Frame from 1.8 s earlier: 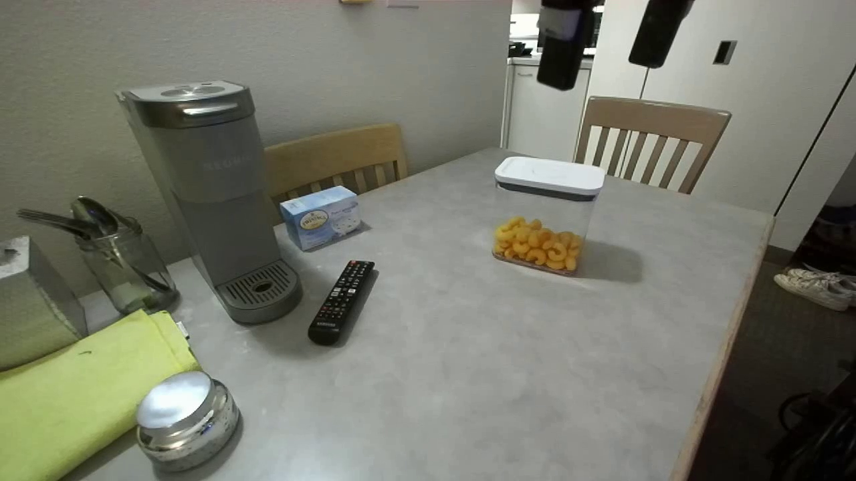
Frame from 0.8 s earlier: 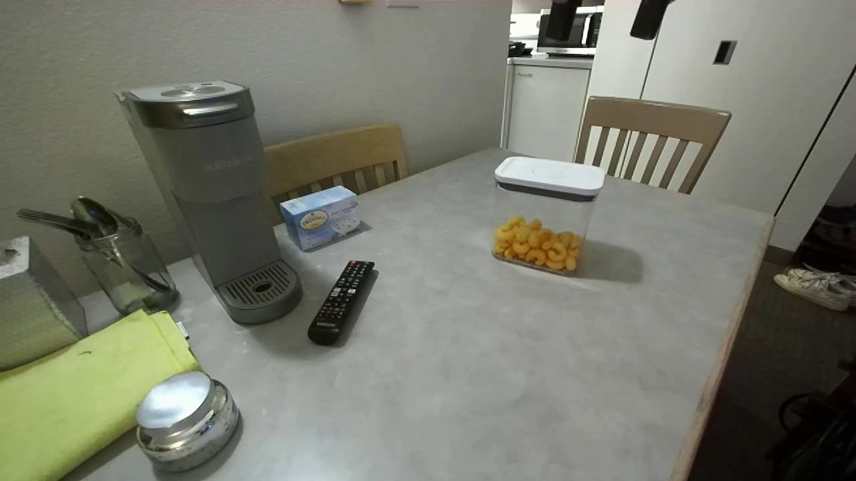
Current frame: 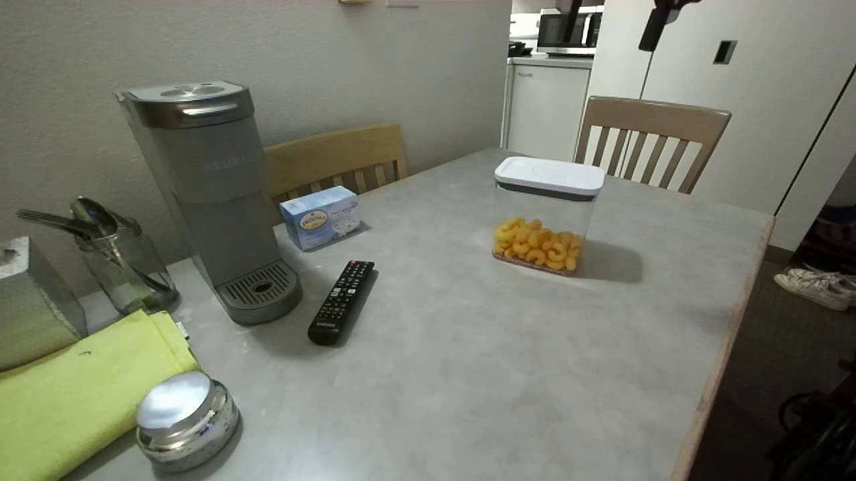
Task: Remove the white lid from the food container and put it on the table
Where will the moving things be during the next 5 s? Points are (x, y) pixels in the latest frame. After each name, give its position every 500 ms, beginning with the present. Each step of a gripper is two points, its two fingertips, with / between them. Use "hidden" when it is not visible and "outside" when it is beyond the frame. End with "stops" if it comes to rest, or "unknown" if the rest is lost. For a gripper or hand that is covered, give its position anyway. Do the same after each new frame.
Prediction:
gripper: (640, 49)/(565, 42) (634, 65)/(567, 55) (603, 93)/(563, 86) (577, 96)/(571, 95) (567, 113)/(566, 113) (553, 134)/(552, 134) (541, 153)/(541, 152) (549, 160)/(549, 160) (555, 171)/(555, 171) stops

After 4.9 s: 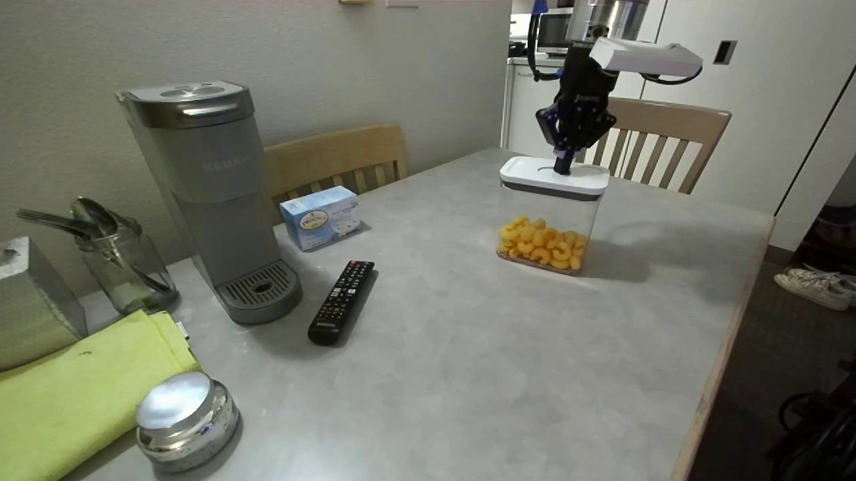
gripper: (561, 172)/(560, 172) (568, 151)/(568, 151) (581, 115)/(578, 115) (604, 121)/(572, 122) (612, 127)/(564, 128) (618, 128)/(579, 131) (605, 127)/(573, 127) (571, 131)/(561, 134) (550, 154)/(555, 168) (540, 151)/(544, 167) (548, 141)/(543, 160)

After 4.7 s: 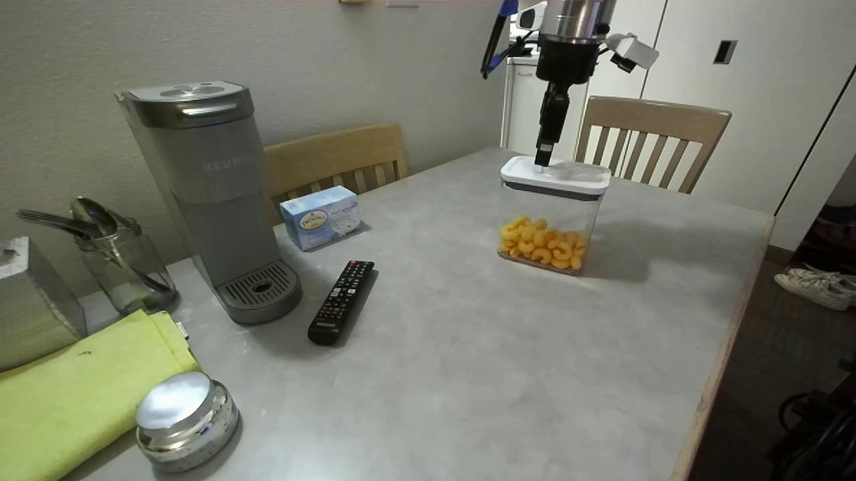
white lid: (555, 176) (555, 176) (555, 176) (555, 176) (555, 176) (555, 174) (551, 152) (551, 130) (564, 113) (581, 116) (577, 158)
gripper: (541, 148)/(542, 164) (553, 141)/(542, 159) (560, 153)/(545, 168) (560, 160)/(544, 172) (557, 165)/(547, 172) (556, 163)/(546, 171) (552, 140)/(542, 146) (547, 119)/(536, 124) (575, 94)/(563, 98) (584, 104)/(574, 106) (578, 153)/(573, 156)

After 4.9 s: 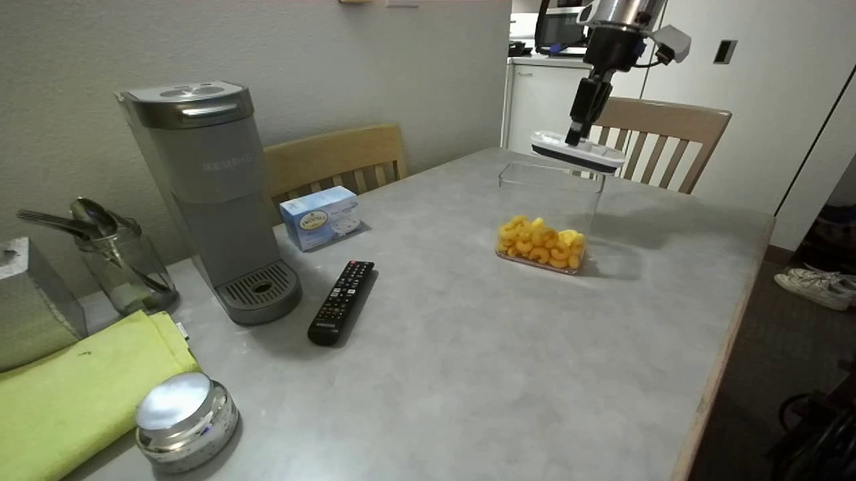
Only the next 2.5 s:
white lid: (578, 152) (574, 172) (569, 189) (572, 205) (577, 215) (579, 217)
gripper: (578, 142)/(572, 145) (577, 168)/(574, 173) (571, 175)/(565, 182) (574, 193)/(566, 200) (581, 201)/(571, 210) (565, 161)/(546, 172)

